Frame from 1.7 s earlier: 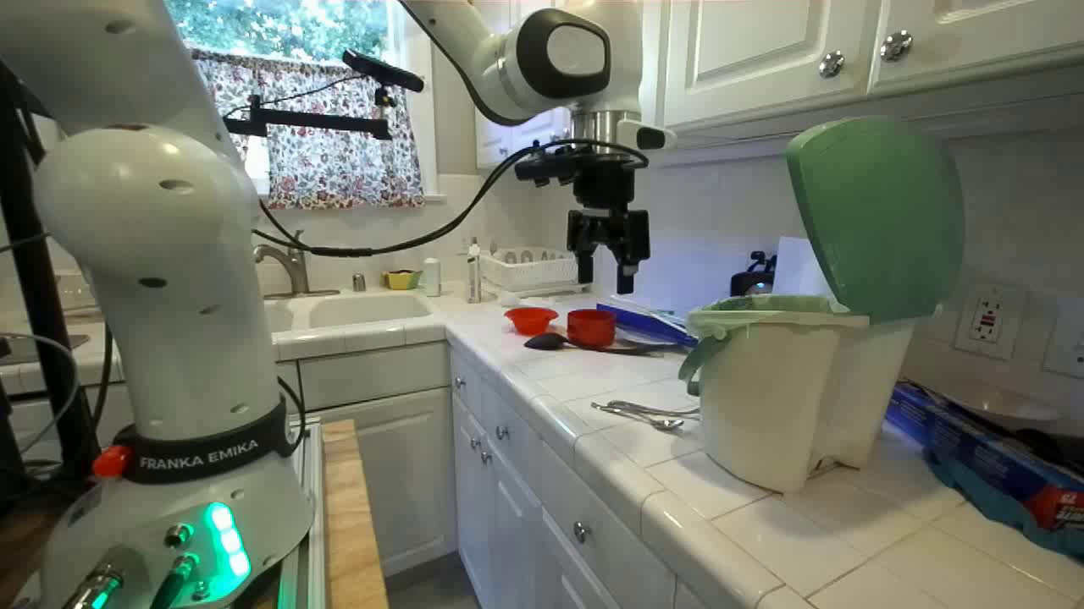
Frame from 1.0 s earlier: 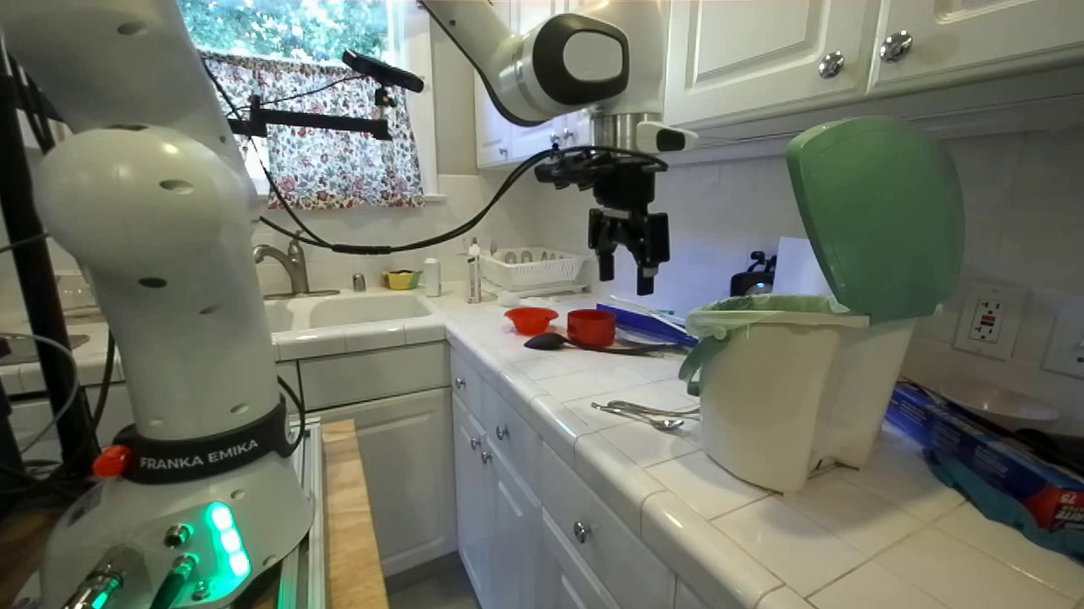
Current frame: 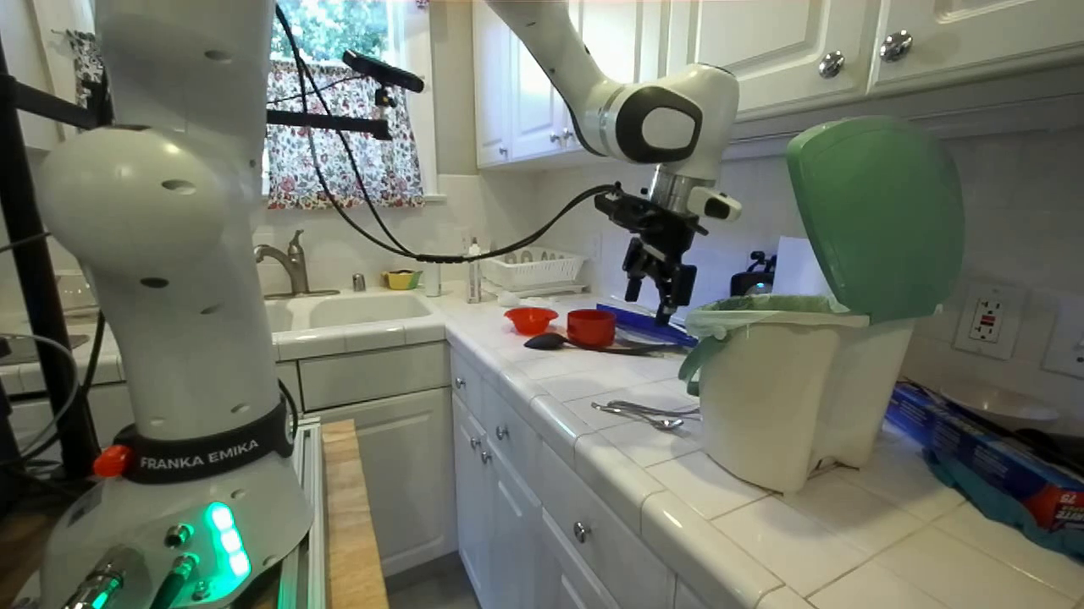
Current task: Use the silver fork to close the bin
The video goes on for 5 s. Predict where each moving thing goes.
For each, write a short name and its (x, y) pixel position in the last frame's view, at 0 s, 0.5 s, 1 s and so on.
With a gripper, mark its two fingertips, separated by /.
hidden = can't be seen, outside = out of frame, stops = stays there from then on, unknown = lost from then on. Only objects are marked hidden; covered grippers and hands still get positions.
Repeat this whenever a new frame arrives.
gripper: (660, 325)/(632, 303) (660, 328)/(632, 306) (676, 325)/(649, 302) (668, 336)/(644, 313) (659, 360)/(637, 337) (666, 380)/(641, 358) (679, 397)/(653, 374) (684, 390)/(658, 368) (680, 388)/(658, 366) (686, 399)/(665, 378) (686, 401)/(666, 381)

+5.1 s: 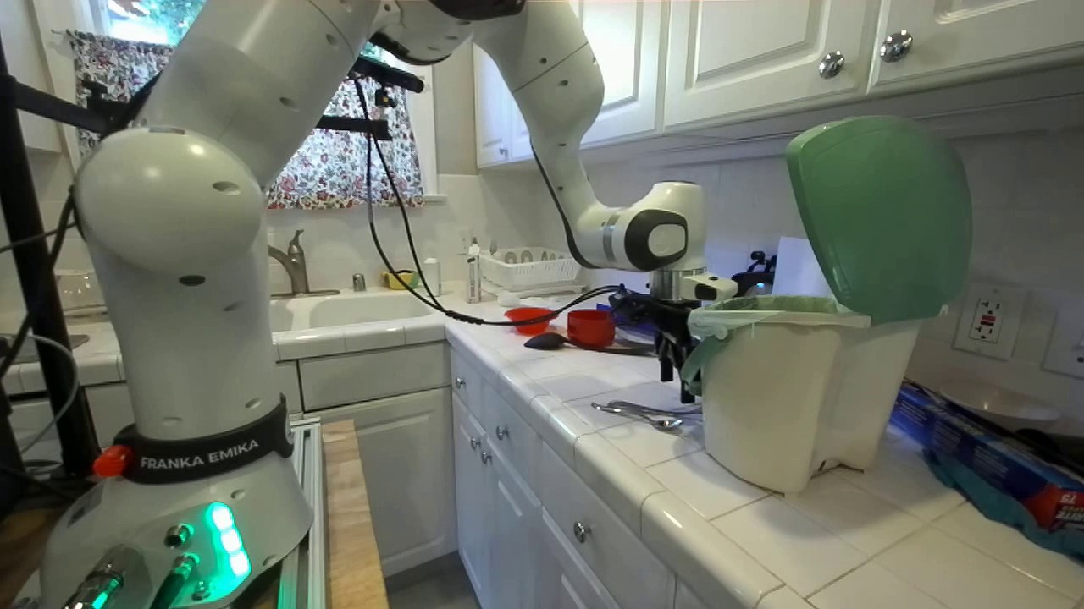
silver fork: (657, 409) (657, 409) (657, 409) (657, 409) (658, 410) (663, 410) (667, 400) (670, 388) (663, 362) (649, 330) (635, 304)
gripper: (686, 400)/(667, 381) (679, 399)/(665, 381) (691, 405)/(677, 389) (691, 413)/(678, 397) (692, 417)/(684, 407) (692, 414)/(691, 412) (694, 411)/(693, 409) (693, 391)/(691, 390) (687, 368)/(685, 366) (664, 338)/(662, 336) (646, 310)/(644, 308)

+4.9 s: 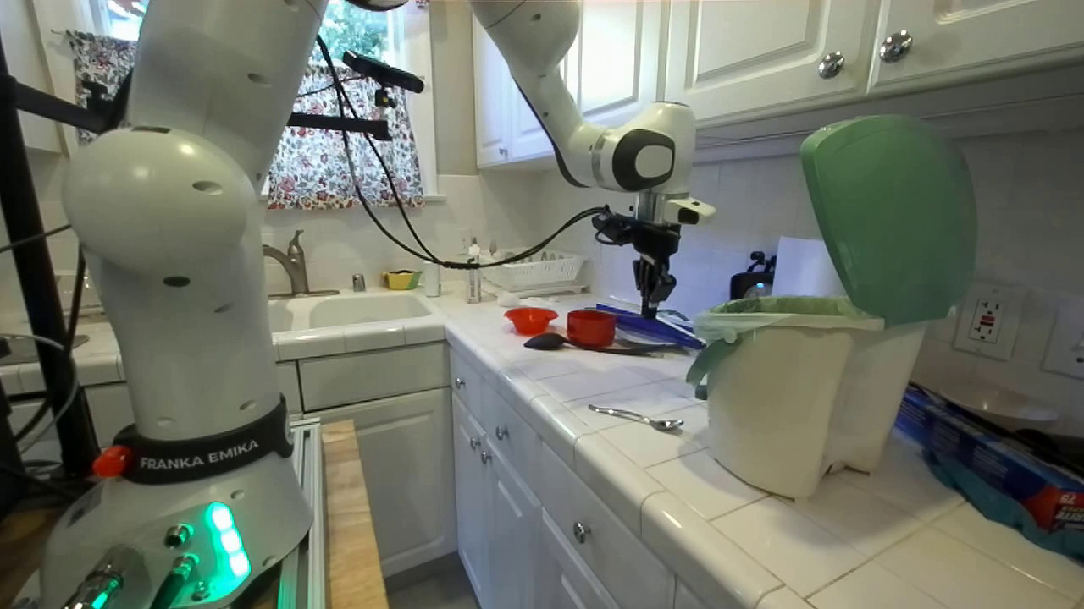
silver fork: (637, 310) (628, 288) (620, 266) (618, 261) (610, 256) (615, 244) (631, 228) (648, 212) (671, 193) (681, 175) (705, 148)
gripper: (650, 318)/(648, 316) (636, 290)/(634, 288) (632, 270)/(631, 269) (632, 266)/(631, 265) (629, 262)/(628, 261) (620, 258)/(619, 257) (626, 256)/(626, 255) (664, 220)/(664, 219) (690, 197)/(689, 196) (698, 180)/(697, 180) (725, 147)/(723, 146)

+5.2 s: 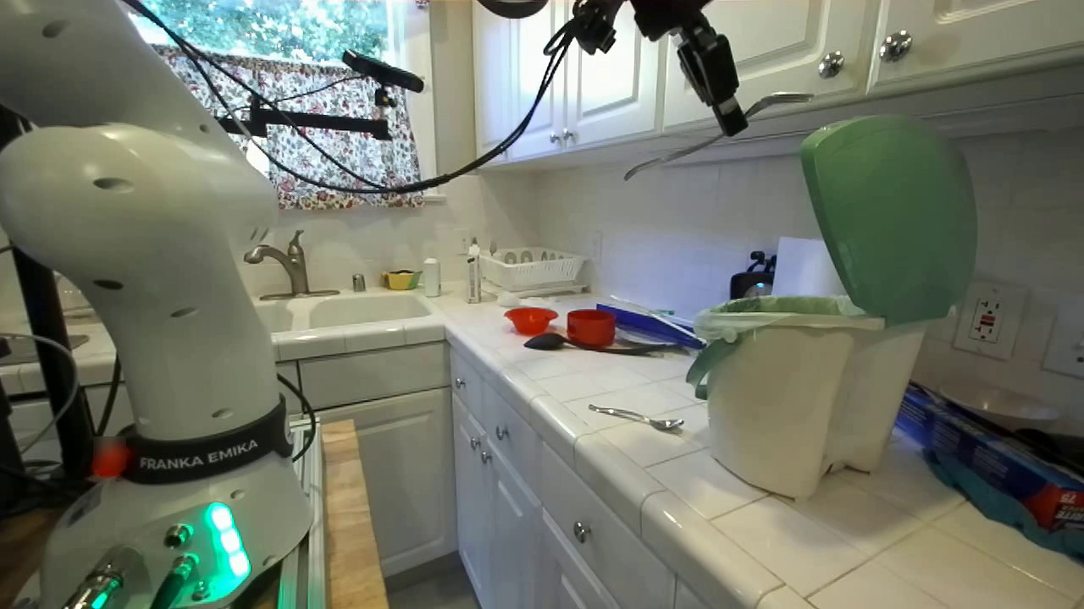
silver fork: (718, 135) (737, 127) (748, 122) (751, 120) (755, 115) (753, 113) (748, 113) (743, 113) (737, 119) (730, 129) (720, 145)
white bin with green lid: (835, 316) (835, 316) (835, 316) (835, 316) (835, 316) (835, 316) (835, 316) (835, 316) (834, 316) (830, 320) (817, 360)
gripper: (739, 132)/(737, 132) (766, 115)/(765, 114) (767, 123)/(767, 120) (768, 123)/(768, 119) (772, 118)/(772, 114) (772, 119)/(773, 114) (761, 122)/(762, 117) (755, 125)/(757, 119) (756, 128)/(758, 123) (742, 143)/(744, 138) (735, 158)/(737, 153)

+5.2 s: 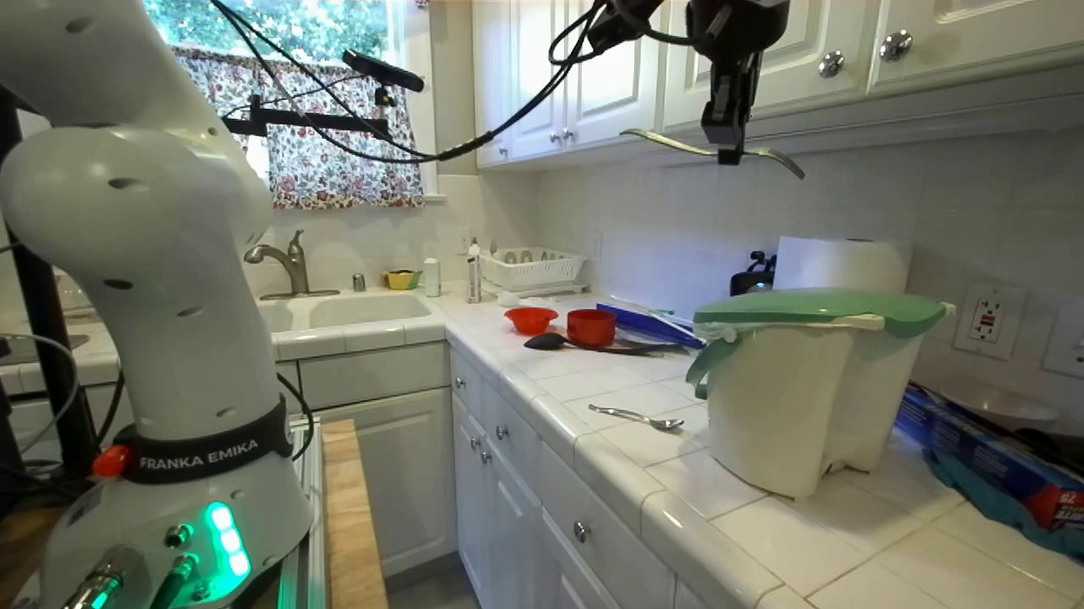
silver fork: (716, 152) (691, 192) (669, 230) (657, 254) (648, 276) (646, 302) (648, 325) (649, 344) (651, 354) (657, 367) (658, 378)
gripper: (730, 166)/(732, 161) (704, 206)/(705, 202) (683, 239)/(684, 236) (671, 263)/(670, 260) (661, 286)/(660, 284) (660, 310)/(658, 307) (663, 327)/(660, 326) (668, 349)/(666, 348) (671, 358)/(669, 357) (676, 370)/(673, 369) (679, 382)/(676, 381)

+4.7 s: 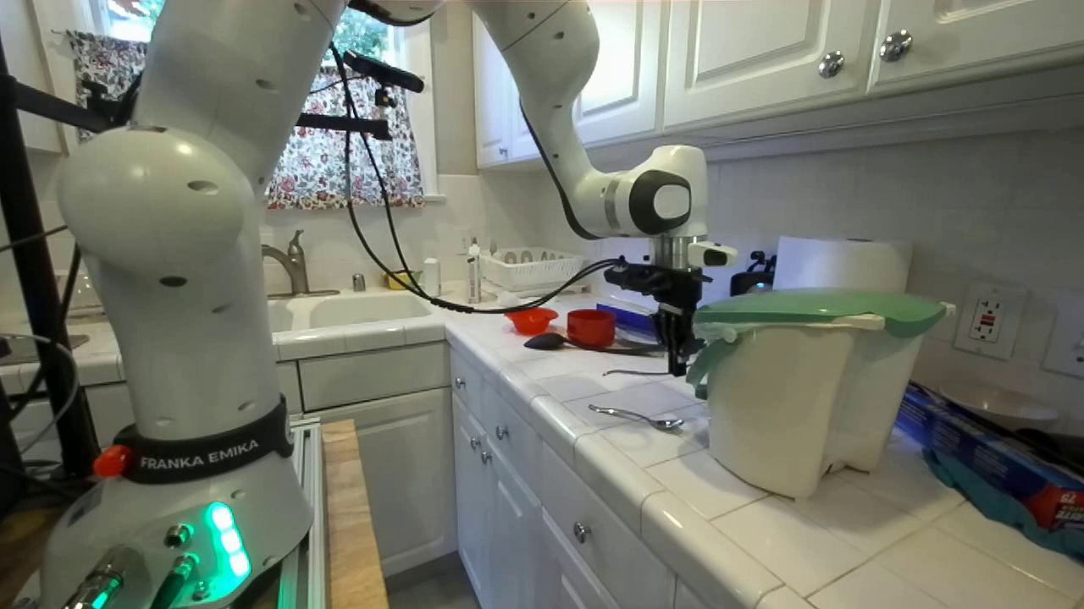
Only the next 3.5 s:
silver fork: (659, 372) (657, 381) (656, 390) (654, 399) stops
gripper: (678, 374)/(675, 373) (678, 386)/(675, 384) (673, 392)/(670, 390) (671, 400)/(668, 399) (675, 402)/(665, 397) (689, 392)/(663, 381) (685, 358)/(660, 346) (685, 306)/(662, 299)

